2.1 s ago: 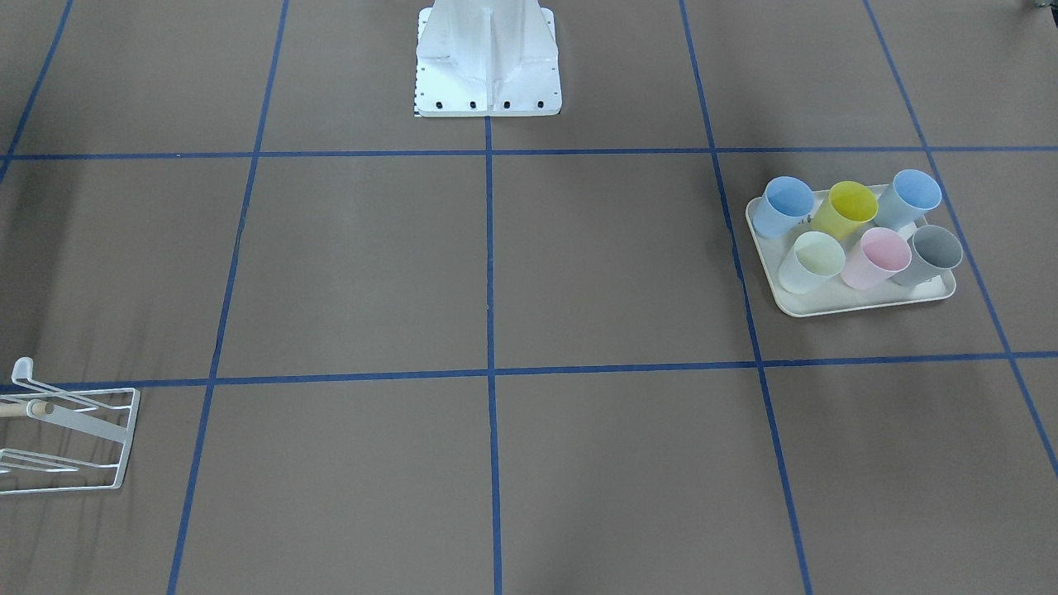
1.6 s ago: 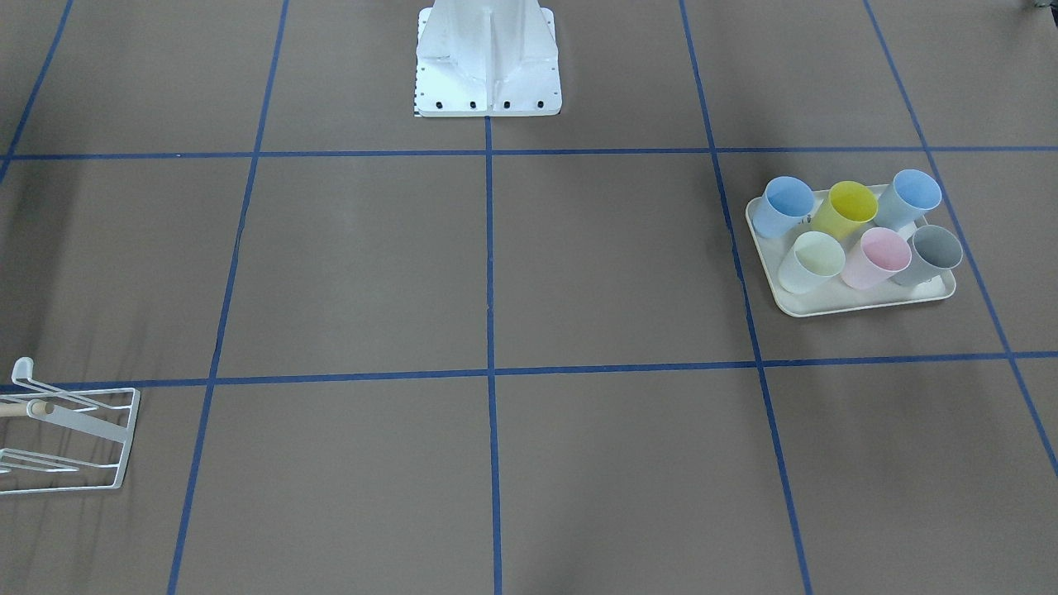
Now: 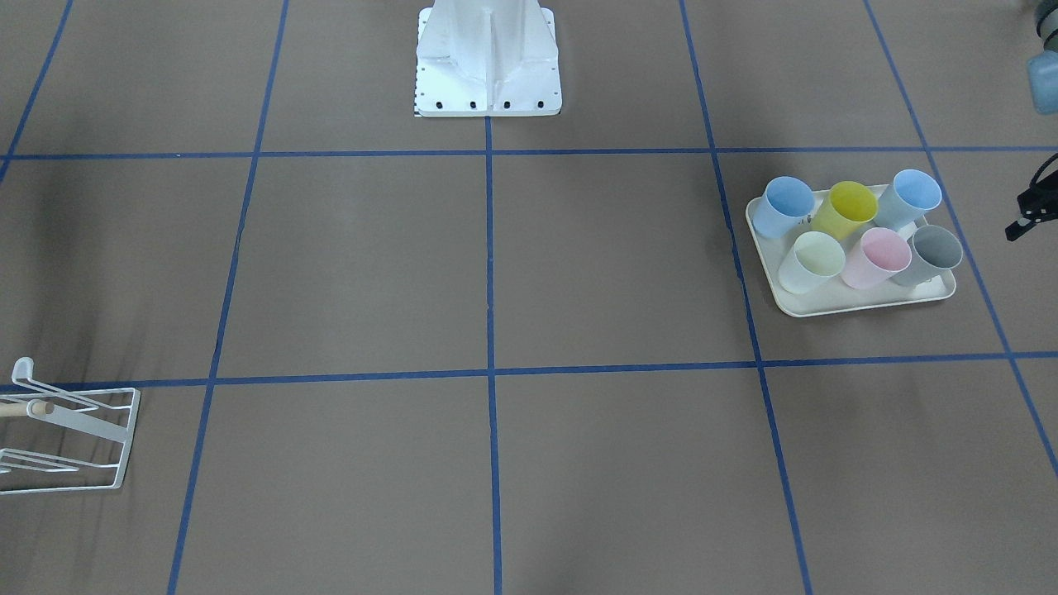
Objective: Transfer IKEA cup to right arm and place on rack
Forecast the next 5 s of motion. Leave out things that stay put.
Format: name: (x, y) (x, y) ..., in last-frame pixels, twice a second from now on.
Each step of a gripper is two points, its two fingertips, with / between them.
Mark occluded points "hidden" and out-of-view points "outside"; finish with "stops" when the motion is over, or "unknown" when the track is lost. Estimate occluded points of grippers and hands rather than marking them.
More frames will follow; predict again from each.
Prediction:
grey cup: (929, 255) (929, 255) (929, 255) (928, 255) (928, 255) (953, 267) (1007, 294) (986, 316) (885, 334) (784, 352) (727, 328)
robot's left gripper: outside/(1009, 237) (1013, 254)/(958, 237) (997, 259)/(949, 245) (972, 262)/(931, 249) (958, 264)/(942, 259) (963, 259)/(962, 258) (1056, 277)/(1054, 277) outside (953, 344)/(952, 344) (802, 347)/(801, 347) (705, 319)/(706, 319)
robot's right gripper: outside outside outside outside outside outside (6, 275)/outside (109, 308)/(24, 322) (236, 314)/(163, 325) (371, 284)/(315, 299) (474, 242)/(437, 271)

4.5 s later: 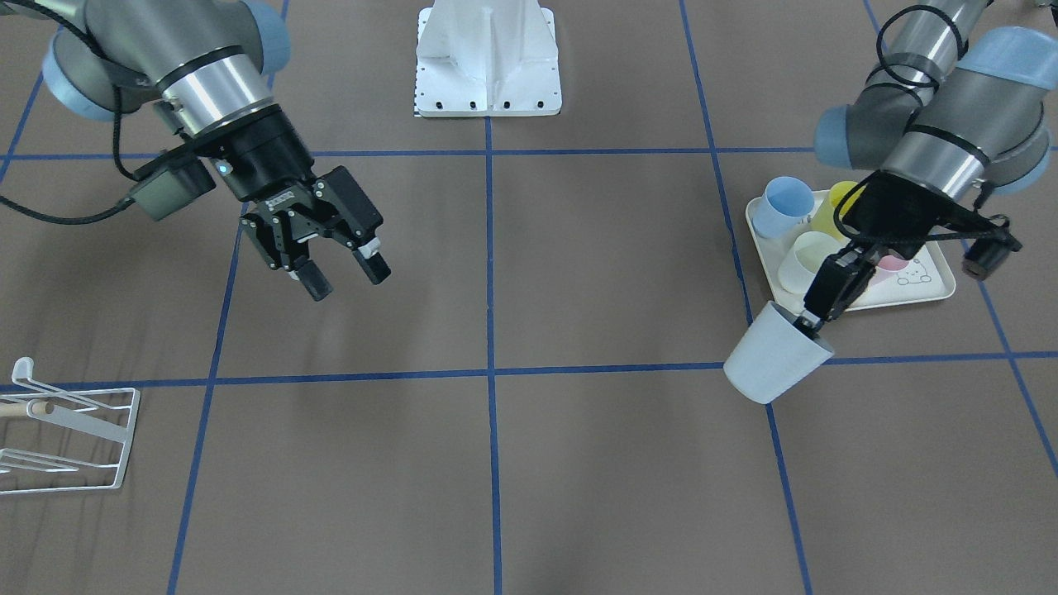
grey cup: (777, 354) (724, 326) (671, 298) (628, 278) (599, 268) (570, 258) (548, 249) (542, 241) (535, 233) (532, 228) (528, 223)
robot's left gripper: (793, 346)/(793, 346) (700, 318)/(700, 318) (648, 289)/(649, 289) (601, 275)/(602, 275) (582, 269)/(583, 269) (551, 254)/(552, 254) (537, 245)/(538, 244) (532, 238)/(533, 238) (526, 232)/(527, 232) (522, 224)/(523, 224) (520, 225)/(525, 223)
robot's right gripper: (380, 281)/(325, 297) (479, 238)/(444, 268) (526, 195)/(502, 239) (540, 200)/(516, 243) (539, 213)/(514, 252) (537, 225)/(511, 262) (536, 231)/(510, 266) (536, 234)/(509, 269) (536, 235)/(510, 269) (536, 235)/(511, 268) (536, 244)/(516, 270)

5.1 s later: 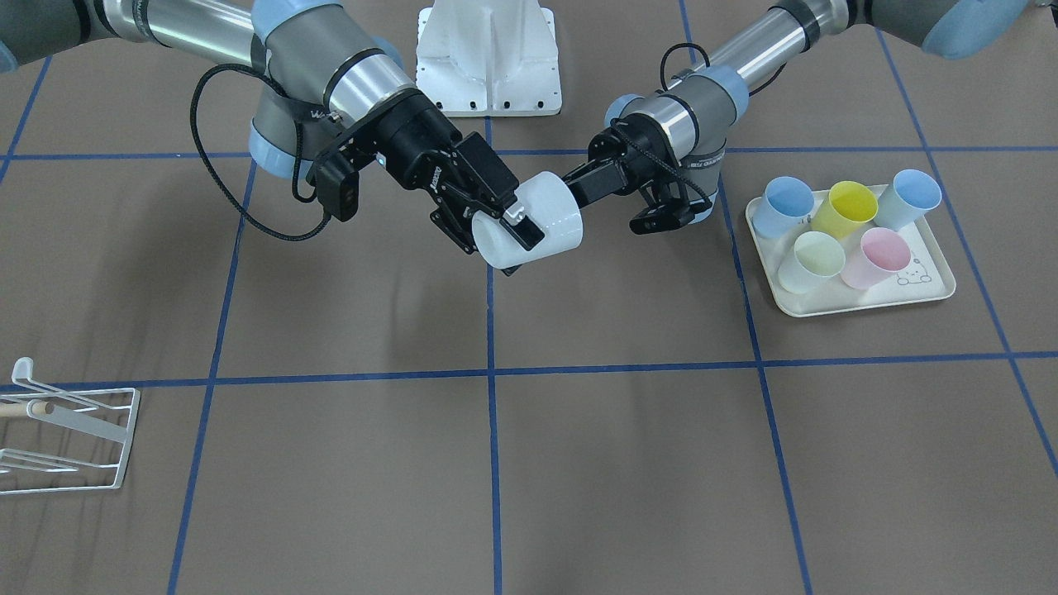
grey cup: (527, 221) (508, 235) (357, 306) (230, 352) hidden hidden hidden hidden hidden hidden hidden
robot's left gripper: (519, 226)/(528, 223) (516, 222)/(554, 212) (525, 226)/(560, 205) (562, 238)/(576, 204) (604, 219)/(593, 173) (626, 219)/(605, 177) (632, 225)/(611, 186) (642, 228)/(621, 191) stops
robot's right gripper: (535, 246)/(516, 270) (520, 258)/(502, 282) (377, 334)/(367, 353) (132, 409)/(113, 421) outside outside outside outside outside outside outside

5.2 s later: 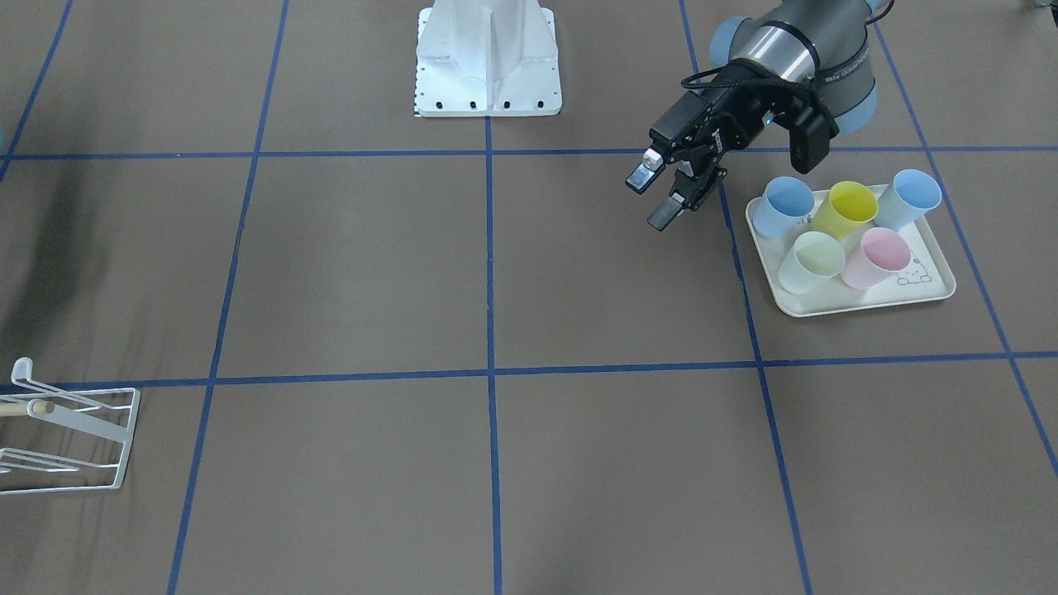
robot's left gripper: (651, 227)/(631, 192) (653, 227)/(632, 192) (652, 227)/(632, 192) (652, 227)/(632, 192) (652, 227)/(632, 192) (653, 227)/(633, 192) (656, 221)/(636, 185) (728, 197)/(696, 158) (867, 207)/(818, 177) (943, 225)/(881, 202) (960, 257)/(898, 238)
robot's right gripper: outside outside outside outside outside outside outside outside (8, 288)/outside (140, 273)/(85, 301) (229, 274)/(180, 300)

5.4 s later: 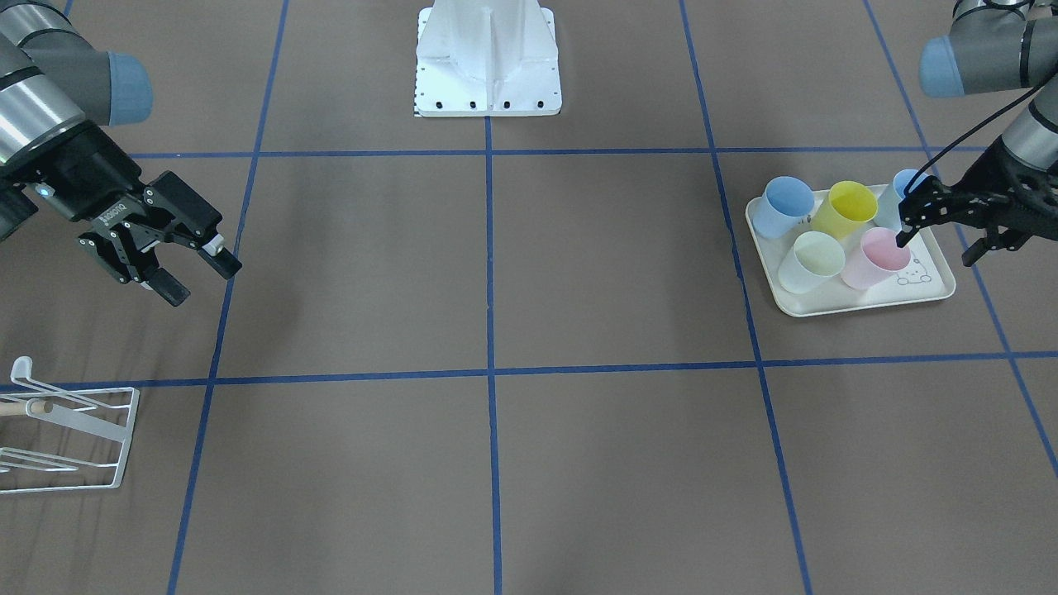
pink cup: (876, 258) (876, 258) (876, 258) (877, 258) (885, 260) (906, 270) (877, 294) (849, 318) (742, 313) (650, 295) (620, 281)
robot's left gripper: (963, 269)/(905, 254) (943, 271)/(894, 257) (923, 269)/(881, 256) (911, 269)/(883, 261) (899, 265)/(897, 264) (960, 276)/(959, 275) (989, 315)/(988, 315) (897, 320)/(897, 320) (730, 311)/(730, 311) (647, 279)/(647, 279) (620, 282)/(621, 282)
robot's right gripper: (244, 274)/(196, 300) (249, 274)/(201, 299) (250, 274)/(202, 299) (249, 280)/(202, 304) (252, 282)/(204, 306) (253, 289)/(205, 312) (258, 290)/(209, 314) (258, 290)/(210, 313) (275, 286)/(232, 308) (359, 265)/(321, 289) (466, 205)/(436, 242)

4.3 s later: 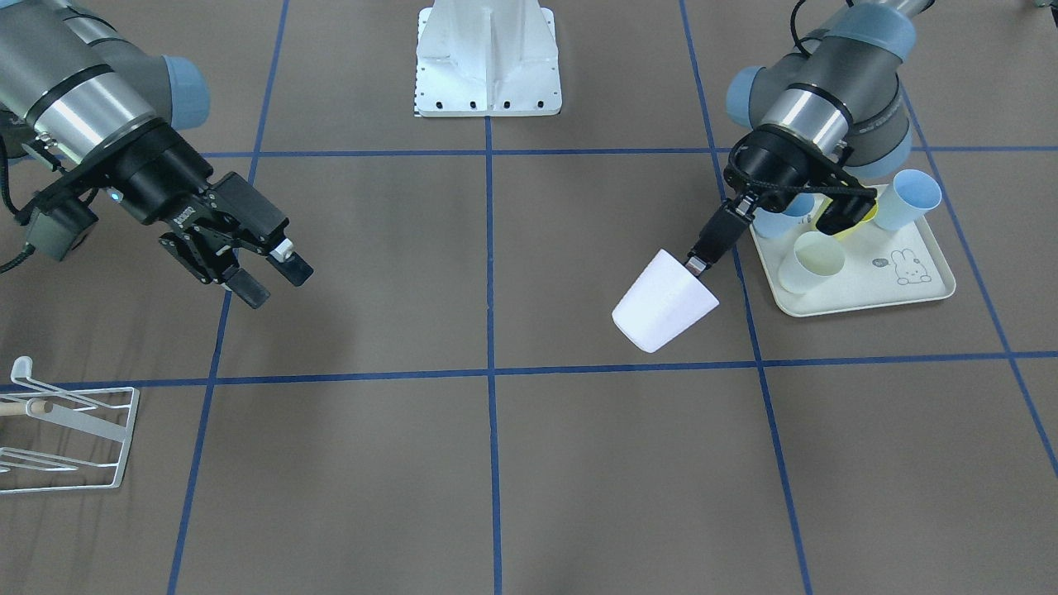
pink cup: (665, 302) (635, 288) (605, 274) (575, 259) (543, 246) (510, 233) (486, 223) (482, 217) (478, 211) stops
robot's left gripper: (675, 294)/(675, 294) (631, 281)/(632, 281) (604, 274)/(605, 274) (559, 249)/(560, 249) (524, 239)/(525, 239) (500, 228)/(501, 228) (488, 221)/(489, 221) (486, 218)/(486, 218) (481, 213)/(482, 213) (475, 205)/(476, 205) (470, 203)/(478, 203)
robot's right gripper: (305, 281)/(265, 302) (423, 236)/(388, 266) (484, 193)/(459, 232) (483, 215)/(462, 252) (484, 217)/(463, 253) (486, 216)/(465, 252) (486, 216)/(465, 252) (486, 216)/(465, 252) (486, 217)/(465, 252) (486, 222)/(466, 255) (486, 236)/(470, 259)

